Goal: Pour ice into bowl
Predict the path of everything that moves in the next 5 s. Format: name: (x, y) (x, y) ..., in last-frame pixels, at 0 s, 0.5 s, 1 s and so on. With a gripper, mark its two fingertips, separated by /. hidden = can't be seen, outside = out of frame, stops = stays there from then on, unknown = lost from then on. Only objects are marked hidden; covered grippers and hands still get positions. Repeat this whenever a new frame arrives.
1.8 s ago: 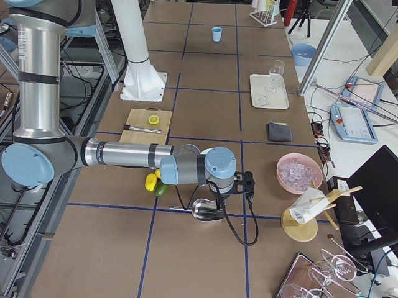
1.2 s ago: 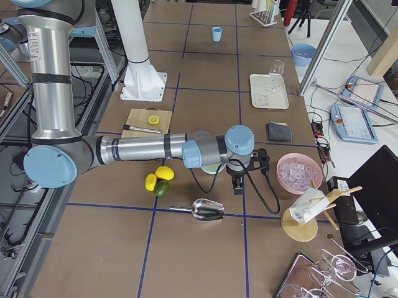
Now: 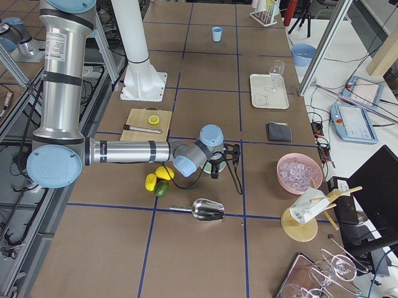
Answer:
pale green bowl: (212, 161) (212, 161) (213, 159) (218, 144) (226, 118) (227, 102) (226, 88) (225, 74) (223, 71) (222, 70) (221, 69)
robot's left gripper: outside/(223, 3) (224, 4)/(222, 9) (224, 5)/(222, 10) (222, 6)/(220, 11) (216, 12)/(214, 17) (212, 20)/(211, 25) (209, 26)/(208, 32) (210, 27)/(210, 33) (213, 30)/(213, 36) (215, 32)/(215, 39) (217, 31)/(217, 38)
robot's right gripper: (218, 157)/(216, 175) (212, 162)/(210, 178) (211, 170)/(211, 173) (212, 159)/(212, 160) (223, 129)/(223, 130) (225, 101)/(225, 101) (223, 85)/(223, 85) (220, 79)/(220, 79) (218, 78)/(218, 79) stops

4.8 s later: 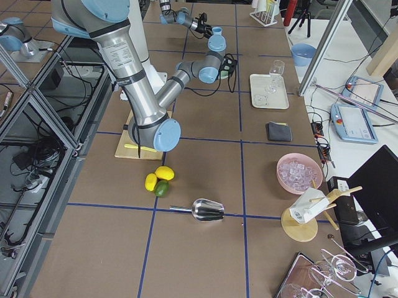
light blue cup: (217, 34) (221, 30) (225, 26) (229, 21) (230, 19) (229, 22) (227, 27) hidden hidden hidden hidden
robot's left gripper: (216, 32)/(216, 39) (218, 31)/(219, 37) (225, 27)/(225, 32) (231, 18)/(231, 23) (232, 16)/(231, 22) (233, 17)/(231, 24) (229, 26)/(227, 34) (223, 35)/(222, 44) stops
robot's right gripper: (217, 78)/(216, 78) (215, 78)/(215, 78) (213, 77)/(213, 77) (212, 72)/(212, 73) (213, 73)/(213, 74) (215, 67)/(213, 72) (217, 66)/(212, 77) (219, 71)/(215, 83) stops

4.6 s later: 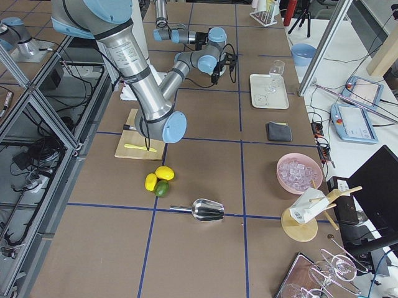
light blue cup: hidden hidden hidden hidden hidden hidden hidden (227, 30) (230, 21) (232, 14) (231, 15)
robot's left gripper: (224, 36)/(222, 44) (224, 36)/(222, 44) (224, 37)/(222, 44) (224, 36)/(222, 43) (224, 35)/(222, 42) (224, 34)/(222, 42) (226, 38)/(222, 45) (233, 27)/(227, 34) (235, 17)/(229, 25) (236, 12)/(231, 21) (235, 13)/(232, 21)
robot's right gripper: (220, 71)/(216, 83) (220, 72)/(216, 84) (220, 72)/(215, 84) (220, 72)/(215, 84) (220, 72)/(215, 84) (220, 72)/(215, 84) (219, 71)/(215, 83) (215, 69)/(211, 81) (212, 67)/(208, 78) (211, 65)/(207, 76) (215, 64)/(211, 74)

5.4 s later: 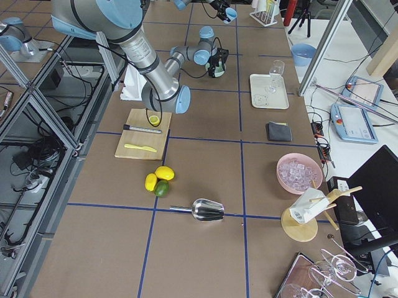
pale green bowl: (218, 68) (220, 65) (222, 62) (224, 63) (225, 67) (223, 72) (222, 77) (220, 83) (218, 88) (217, 96) (214, 120)
light blue cup: (230, 16) (228, 19) (226, 23) (223, 27) (219, 30) (217, 32) stops
robot's left gripper: (232, 14)/(230, 21) (231, 17)/(229, 23) (229, 20)/(227, 26) (223, 27)/(222, 32) (222, 27)/(222, 31) (220, 28)/(220, 33) (219, 30)/(219, 35) (219, 28)/(218, 34) (219, 23)/(218, 29) (222, 17)/(220, 25) (230, 5)/(226, 14)
robot's right gripper: (217, 67)/(214, 77) (217, 71)/(215, 77) (216, 72)/(216, 72) (219, 67)/(219, 68) (220, 76)/(220, 77) (220, 82)/(220, 83) (220, 87)/(219, 87) (220, 88)/(220, 89) (219, 91)/(219, 92) (215, 105)/(215, 106) (209, 134)/(209, 134)

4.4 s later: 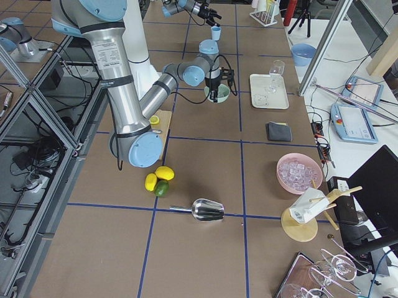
pale green bowl: (217, 92) (215, 116) (212, 139) (210, 158) (210, 163) (210, 164) (210, 164) (210, 164) hidden hidden hidden
robot's left gripper: (221, 18)/(220, 26) (229, 7)/(226, 16) outside/(228, 5) outside outside outside outside outside outside stops
robot's right gripper: (216, 102)/(216, 102) (210, 129)/(210, 129) (209, 155)/(209, 156) (210, 169)/(210, 171) (214, 170)/(214, 182) (215, 169)/(218, 186) (213, 170)/(217, 189) (211, 172)/(213, 193) (208, 179)/(209, 200) (208, 183)/(207, 206) (208, 187)/(207, 209)

